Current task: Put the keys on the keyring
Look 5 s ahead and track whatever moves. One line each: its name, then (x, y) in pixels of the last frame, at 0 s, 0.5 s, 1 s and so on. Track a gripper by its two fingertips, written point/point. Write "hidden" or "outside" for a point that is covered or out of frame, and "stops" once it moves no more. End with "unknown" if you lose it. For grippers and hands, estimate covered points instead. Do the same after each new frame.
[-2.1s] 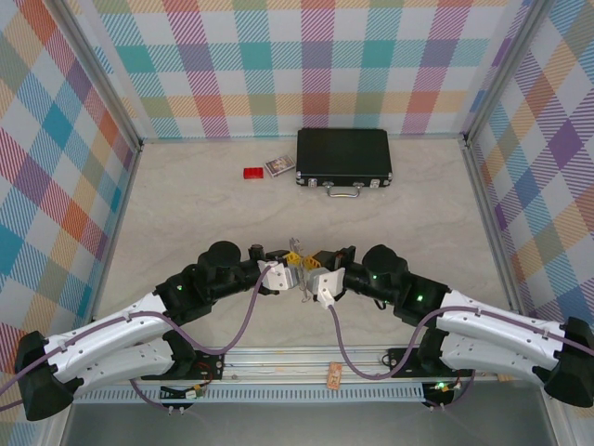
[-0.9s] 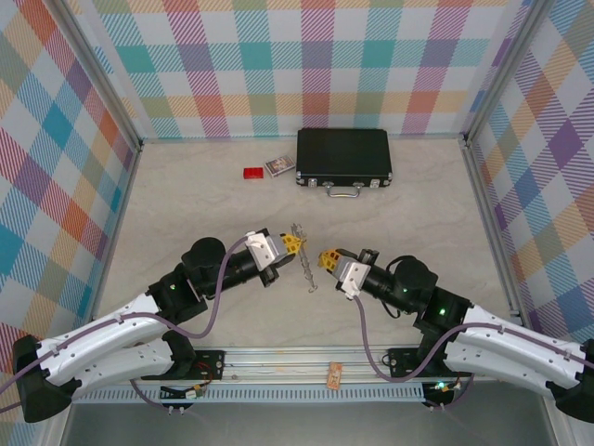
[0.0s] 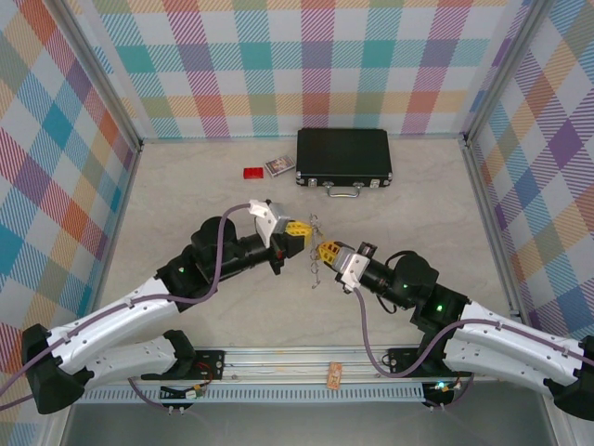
metal keyring plate with rings: (315, 250) (316, 247) (317, 244) (312, 244) (309, 255) (298, 261) (290, 268) (295, 273) (301, 279) stops
key with yellow tag: (318, 253) (321, 248) (322, 248) (329, 244) (341, 240) (343, 239) (346, 239) (356, 242) (366, 245) stops
robot's left gripper: (310, 229)/(310, 229) (310, 224)/(310, 225) (310, 222)/(310, 222) (308, 224)/(308, 224) (308, 245)/(308, 246) (298, 245)/(298, 245) (293, 255)/(293, 255) (314, 269)/(314, 269) (320, 269)/(321, 271) (318, 263)/(325, 271) (314, 267)/(320, 273)
robot's right gripper: (321, 246)/(321, 246) (325, 242)/(325, 242) (325, 241)/(325, 241) (333, 236)/(333, 236) (345, 232)/(345, 232) (349, 230)/(349, 230) (351, 231)/(351, 231) (368, 233)/(368, 233) (374, 236)/(374, 236) stops

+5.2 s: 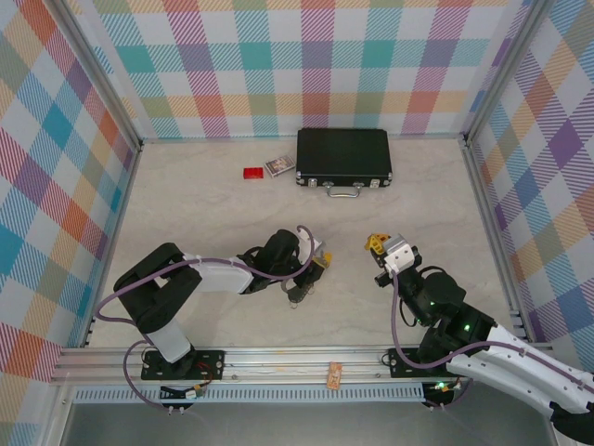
metal keyring plate with rings: (302, 280) (302, 280) (302, 280) (302, 279) (302, 279) (303, 279) (311, 271) (323, 257) (312, 251) (306, 255) (306, 259)
key with yellow tag: (368, 245) (367, 245) (367, 245) (367, 245) (367, 245) (367, 245) (364, 245) (355, 241) (340, 242) (324, 250) (319, 254)
robot's left gripper: (317, 263)/(323, 268) (316, 266)/(322, 271) (316, 269)/(320, 273) (317, 270)/(321, 273) (319, 270)/(323, 274) (322, 272)/(322, 272) (323, 261)/(323, 261) (325, 240)/(325, 240) (313, 238)/(313, 239) (301, 248)/(301, 248) (302, 252)/(302, 252)
robot's right gripper: (373, 237)/(373, 237) (372, 237)/(372, 237) (372, 237)/(372, 237) (372, 237)/(372, 237) (372, 237)/(372, 237) (372, 237)/(372, 237) (370, 238)/(370, 238) (359, 234)/(359, 234) (344, 234)/(344, 234) (323, 246)/(323, 246) (320, 251)/(320, 251)

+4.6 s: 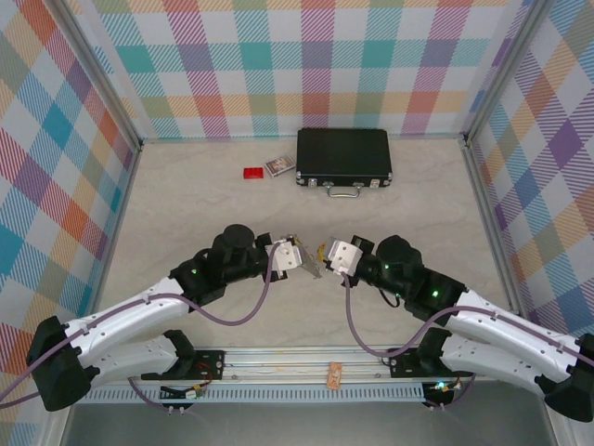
metal keyring plate with rings: (305, 256) (306, 260) (307, 263) (308, 266) stops
robot's left gripper: (302, 248)/(302, 248) (302, 252)/(302, 252) (304, 254)/(304, 254) (306, 256)/(306, 256) stops

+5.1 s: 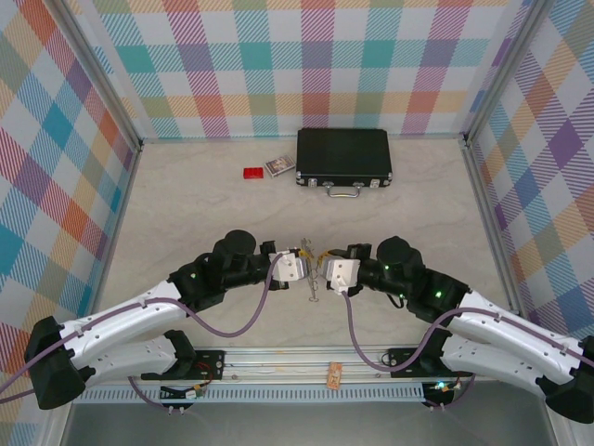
metal keyring plate with rings: (310, 269) (311, 270) (311, 271) (310, 268) (284, 271) (277, 276) stops
key with yellow tag: (319, 260) (317, 260) (317, 260) (319, 262) (303, 266) (291, 263) (288, 268) stops
robot's left gripper: (308, 258)/(308, 258) (309, 260)/(309, 260) (309, 260)/(309, 260) (307, 257)/(307, 257) (283, 260)/(283, 260) (274, 266)/(274, 266) stops
robot's right gripper: (320, 258)/(320, 258) (319, 260)/(319, 260) (319, 261)/(319, 261) (320, 261)/(320, 261) (303, 263)/(303, 263) (291, 261)/(291, 261) (287, 267)/(287, 267) stops

